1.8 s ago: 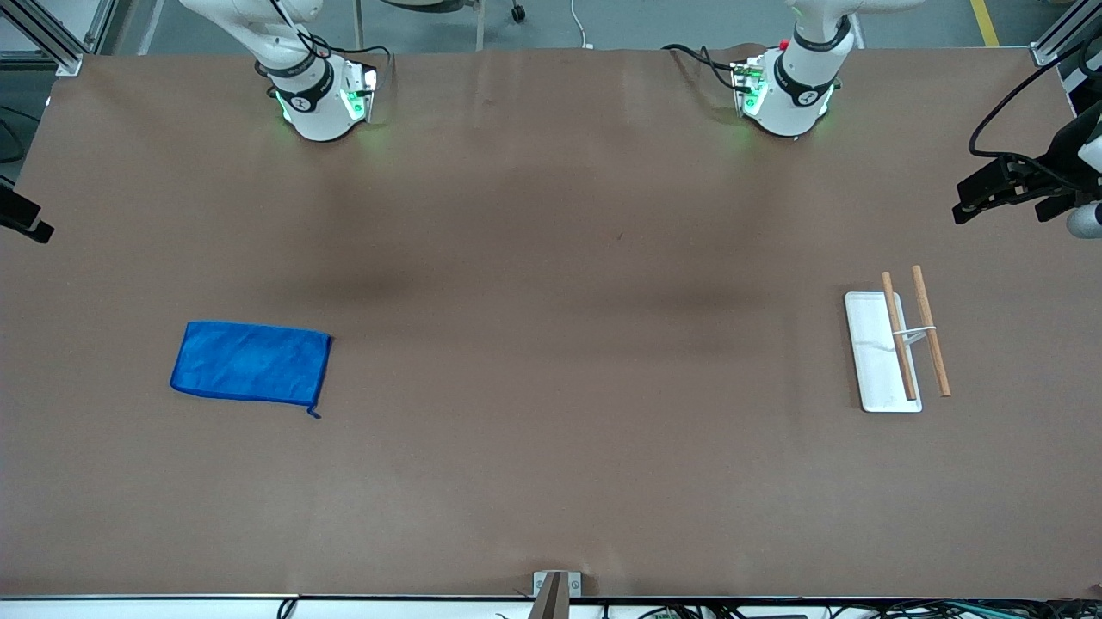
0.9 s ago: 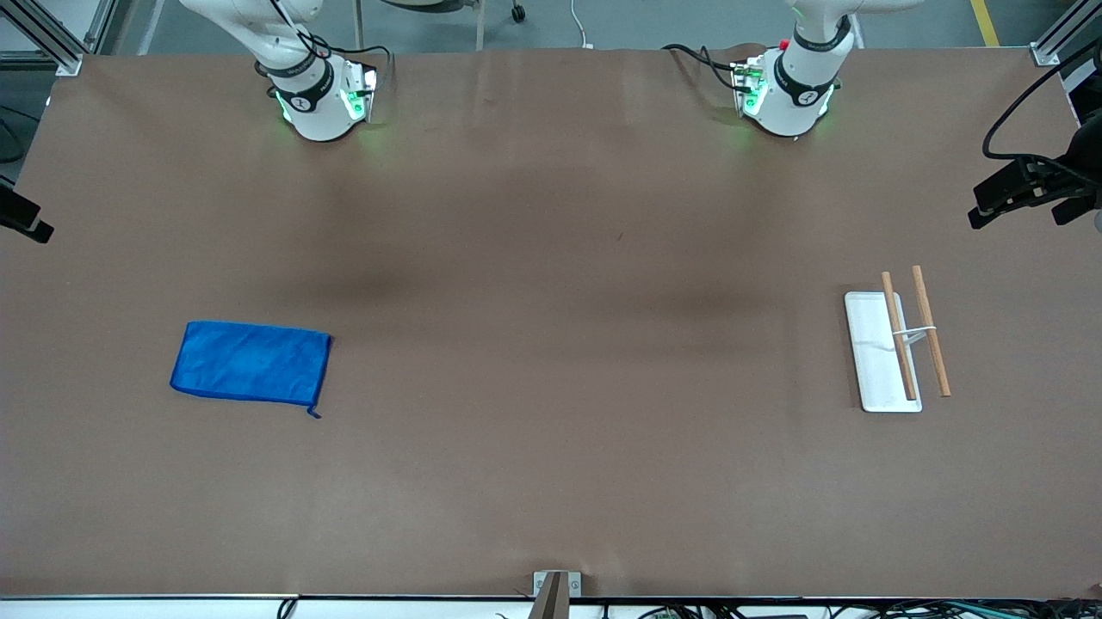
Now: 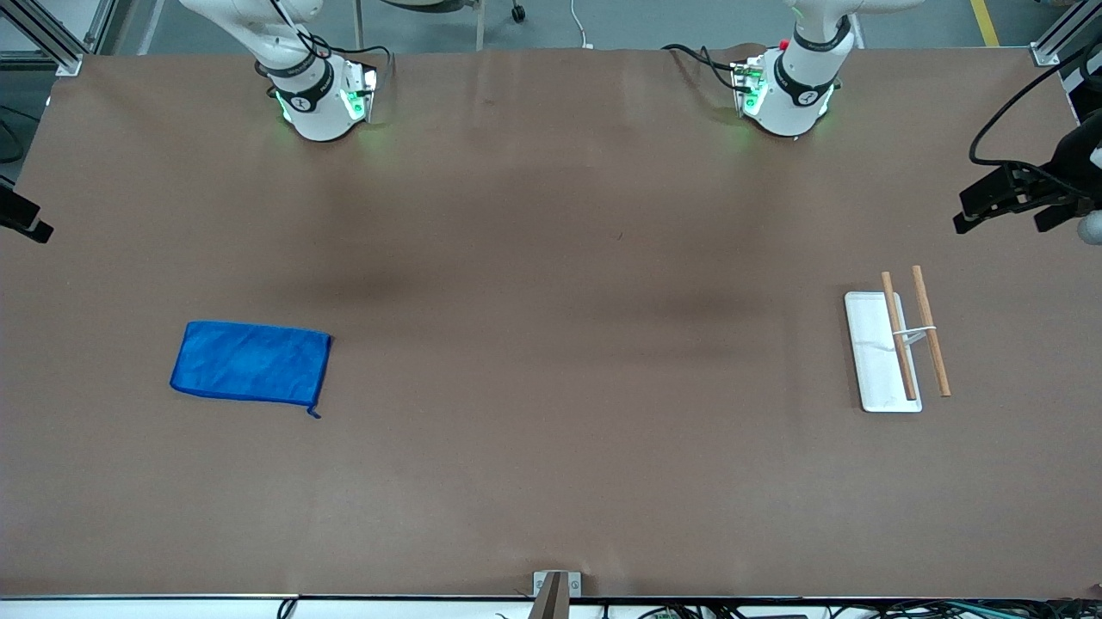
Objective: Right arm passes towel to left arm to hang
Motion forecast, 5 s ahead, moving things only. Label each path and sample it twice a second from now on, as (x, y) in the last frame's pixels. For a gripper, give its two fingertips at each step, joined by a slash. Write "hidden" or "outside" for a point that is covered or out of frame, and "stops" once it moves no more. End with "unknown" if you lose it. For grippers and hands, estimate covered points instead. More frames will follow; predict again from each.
robot's right gripper: outside/(46, 236) outside/(46, 236) outside/(46, 236) outside/(50, 237) (113, 303)/(168, 310) (177, 337)/(226, 340) (175, 346)/(222, 350) (179, 343)/(226, 345) (217, 348)/(261, 346) (227, 355)/(251, 355) (224, 355)/(227, 355)

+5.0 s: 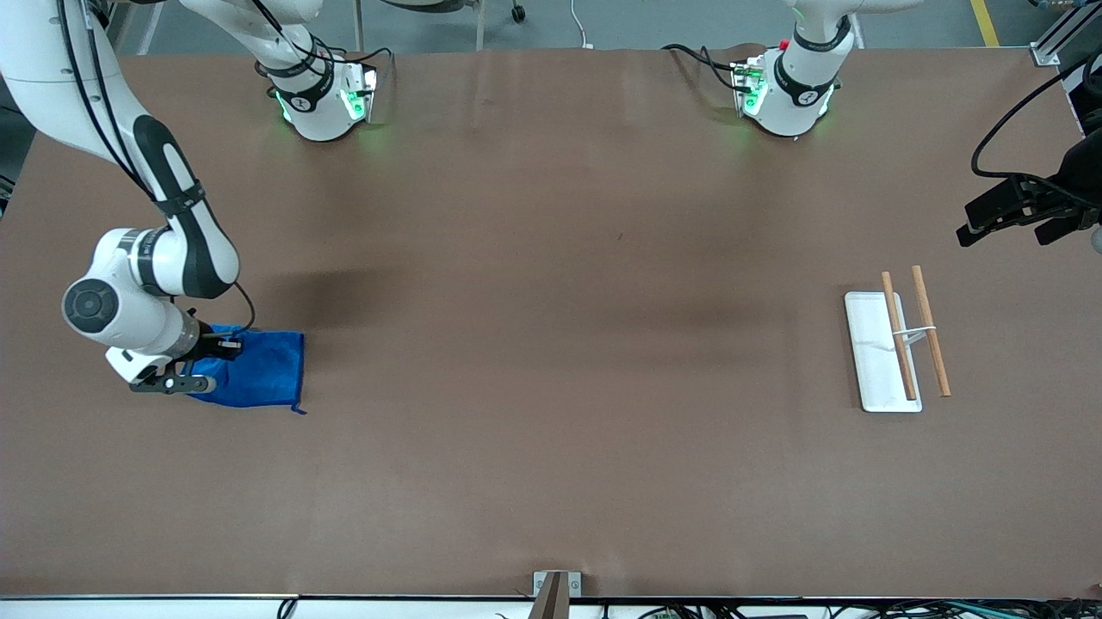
blue towel: (250, 366) (280, 363) (346, 348) (460, 308) (554, 266) (596, 241) (604, 236) stops
robot's left gripper: (963, 240)/(1035, 239) (961, 240)/(1034, 239) (960, 240)/(1032, 239) (942, 248)/(1012, 248) (828, 225)/(881, 234) (699, 213)/(732, 227) (643, 208)/(660, 224) (634, 216)/(631, 239) (631, 234)/(616, 252) (621, 237)/(604, 252) (607, 241)/(605, 243)
robot's right gripper: (225, 355)/(228, 355) (234, 347)/(237, 346) (340, 334)/(342, 334) (449, 290)/(451, 289) (547, 252)/(548, 251) (592, 225)/(592, 224) (603, 217)/(604, 216) stops

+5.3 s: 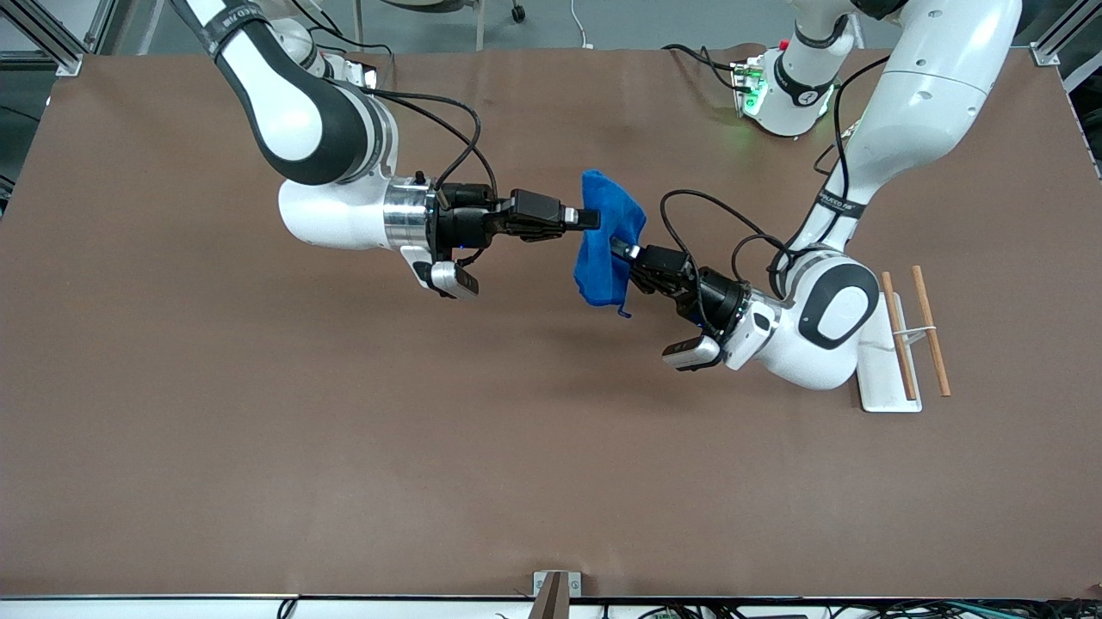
blue towel: (608, 241) (609, 246) (626, 271) (669, 309) (735, 348) (832, 354) (888, 338) (889, 312) (915, 329) (950, 342) (944, 335)
robot's left gripper: (606, 242)/(606, 242) (607, 243)/(607, 243) (619, 253)/(619, 254) (665, 280)/(665, 281) (755, 309)/(756, 310) (851, 321)/(852, 322) (910, 291)/(911, 291) (924, 262)/(926, 262) (953, 294)/(955, 295) (988, 306)/(990, 306) (977, 307)/(978, 307)
robot's right gripper: (602, 220)/(602, 219) (587, 236)/(588, 223) (479, 296)/(493, 273) (365, 350)/(395, 326) (233, 374)/(286, 363) (156, 345)/(219, 348) (53, 287)/(121, 300) outside/(55, 238) outside/(53, 239) (2, 207)/(71, 223) (3, 207)/(72, 223)

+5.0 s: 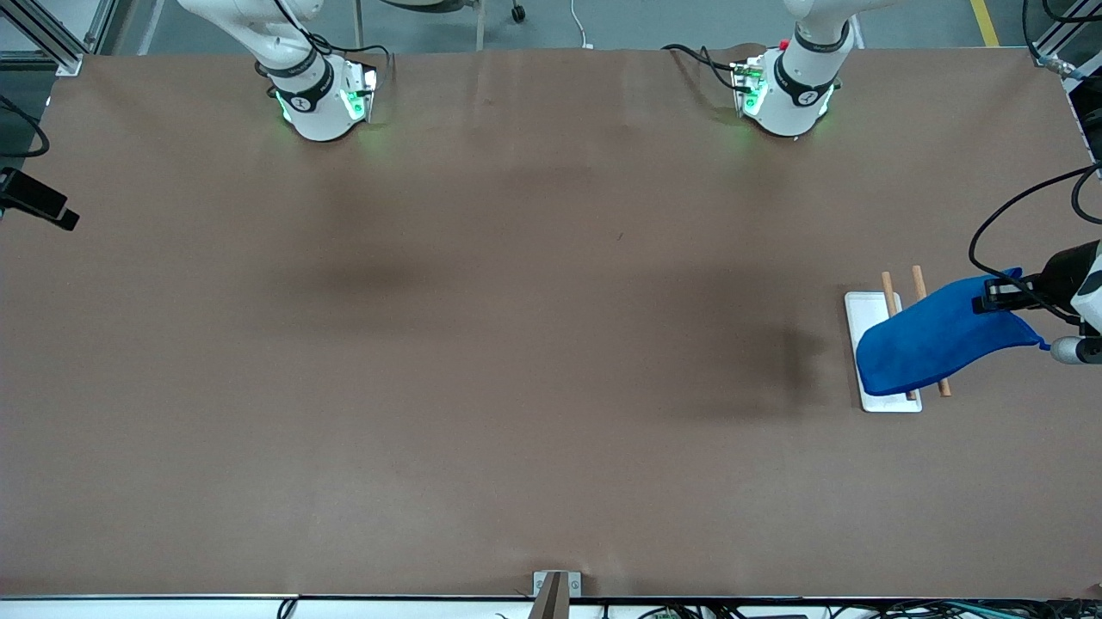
blue towel: (944, 335) (952, 334) (961, 332) (947, 333) (937, 332) (922, 334) (907, 336) (895, 337) stops
robot's left gripper: (977, 307)/(978, 307) (990, 313)/(992, 313) (1015, 304)/(1016, 304) (990, 307)/(992, 308) (985, 311)/(987, 311) (984, 311)/(990, 311) (972, 312)/(1011, 313) (985, 322)/(1048, 329) (968, 303)/(1043, 315) (944, 296)/(1025, 309) (951, 279)/(1032, 291)

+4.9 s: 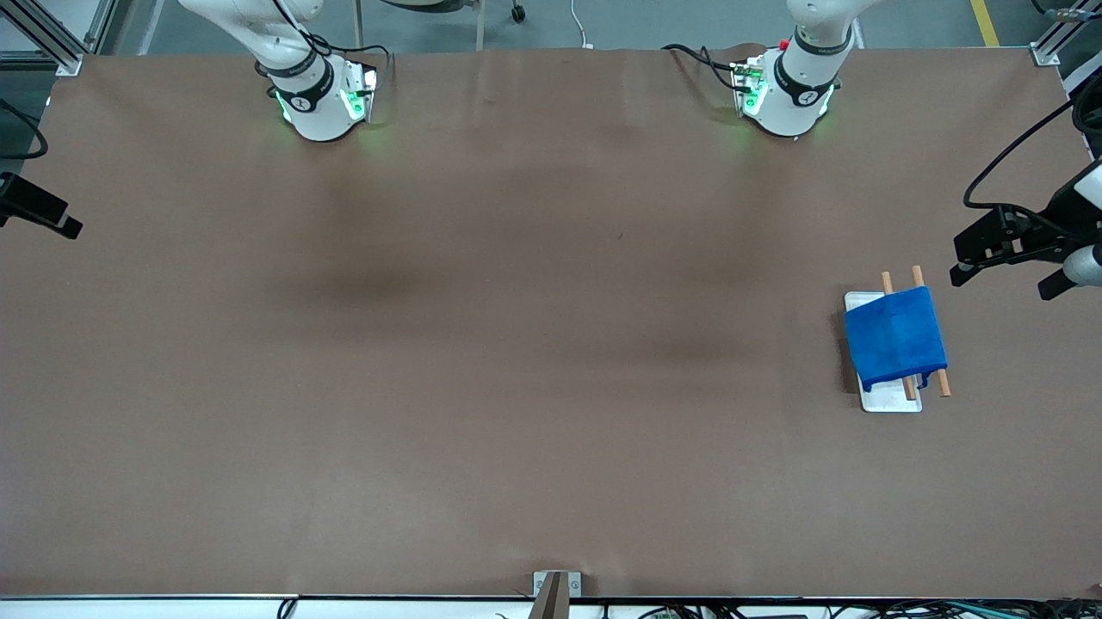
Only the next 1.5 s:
robot's left gripper: (956, 281)/(1038, 293) (930, 261)/(1007, 269) (933, 216)/(1008, 222) (917, 214)/(991, 222)

